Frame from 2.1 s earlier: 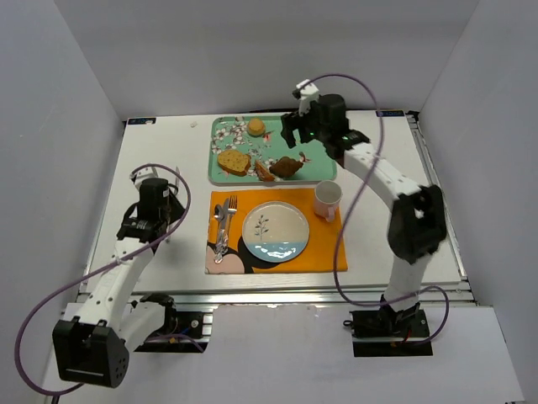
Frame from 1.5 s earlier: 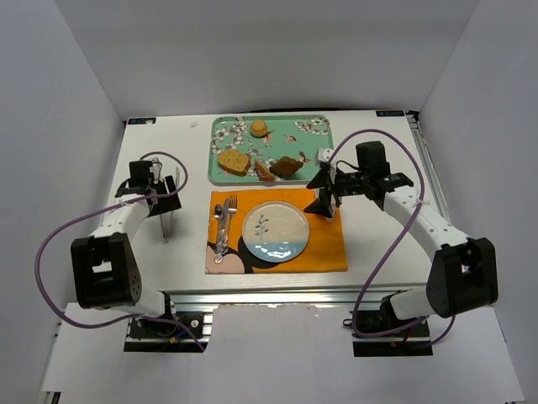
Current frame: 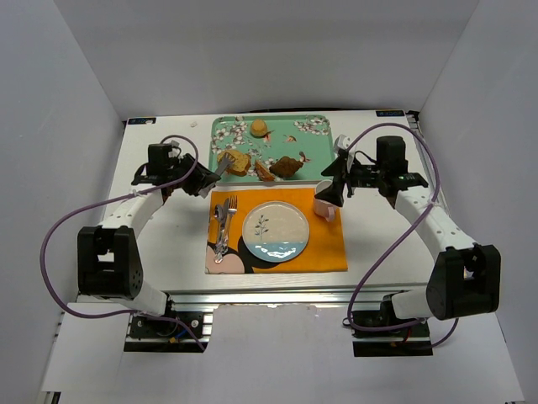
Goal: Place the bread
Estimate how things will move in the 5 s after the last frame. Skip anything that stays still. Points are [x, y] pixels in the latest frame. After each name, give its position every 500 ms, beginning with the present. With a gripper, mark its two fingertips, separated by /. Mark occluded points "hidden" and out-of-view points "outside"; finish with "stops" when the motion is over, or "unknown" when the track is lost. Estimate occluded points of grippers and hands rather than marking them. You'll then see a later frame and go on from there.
metal tongs: [216, 176] [216, 177] [215, 177] [216, 178] [219, 176] [219, 211] [221, 235] [237, 240] [239, 220] [240, 193] [243, 183]
large bread slice: [234, 162] [234, 162] [234, 162] [234, 161] [235, 158] [245, 177] [255, 206] [275, 224] stops
robot's left gripper: [215, 184]/[220, 178] [213, 185]/[218, 178] [214, 186]/[218, 178] [216, 186]/[220, 180] [218, 178]/[219, 177] [218, 220]/[219, 219] [224, 247]/[225, 246] [234, 248]/[240, 244] [236, 222]/[243, 217] [245, 193]/[251, 187] [245, 189]/[252, 182]
robot's right gripper: [314, 195]/[321, 174] [316, 195]/[323, 174] [317, 195]/[324, 174] [318, 196]/[324, 174] [319, 196]/[327, 174] [320, 196]/[327, 174] [320, 197]/[326, 176] [320, 197]/[326, 176] [320, 197]/[326, 175] [321, 202]/[327, 180] [321, 205]/[327, 183]

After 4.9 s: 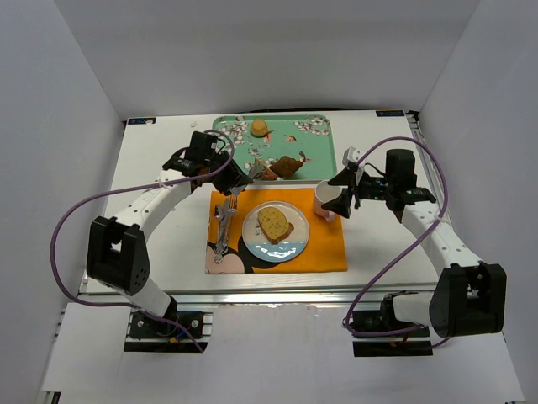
metal tongs: [243, 183] [244, 183] [246, 178] [247, 182] [248, 186] [254, 201] [265, 236] [266, 240] [271, 231] [255, 213] [243, 187]
small bread slice: [266, 171] [266, 171] [265, 171] [264, 170] [269, 169] [286, 177] [298, 225] [299, 230] [300, 230] [289, 206] [273, 169]
dark brown croissant: [286, 167] [286, 167] [286, 167] [287, 167] [291, 166] [297, 164] stops
robot's left gripper: [246, 188]/[252, 182] [245, 188]/[252, 180] [247, 187]/[254, 179] [250, 189]/[254, 184] [246, 185]/[249, 182] [261, 221]/[265, 220] [262, 242]/[266, 242] [261, 244]/[269, 244] [261, 237]/[270, 238] [237, 190]/[238, 190] [244, 190]/[245, 190]

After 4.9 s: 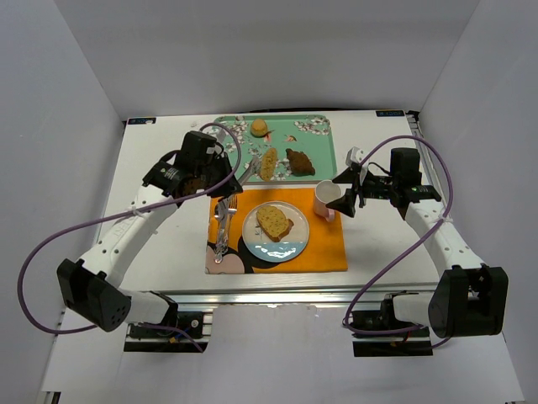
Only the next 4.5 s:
metal tongs: [240, 182] [254, 202] [268, 225] [266, 238] [261, 240] [260, 237] [247, 221] [190, 206] [173, 201] [176, 208]
small bread slice: [268, 164] [288, 183] [305, 214] [305, 233] stops
robot's left gripper: [240, 190]/[240, 189] [251, 203]/[251, 203] [271, 237]/[272, 237] [264, 246]/[265, 246] [256, 249]/[262, 249] [255, 244]/[262, 243] [247, 229]/[247, 229] [176, 209]/[177, 209] [172, 213]/[179, 212] [162, 216]/[182, 210]
robot's right gripper: [325, 204]/[332, 181] [325, 204]/[332, 181] [325, 204]/[332, 181] [325, 204]/[332, 181] [325, 204]/[332, 181] [325, 204]/[332, 181] [325, 204]/[332, 182] [325, 205]/[331, 182] [325, 206]/[332, 183] [331, 183]/[348, 167]

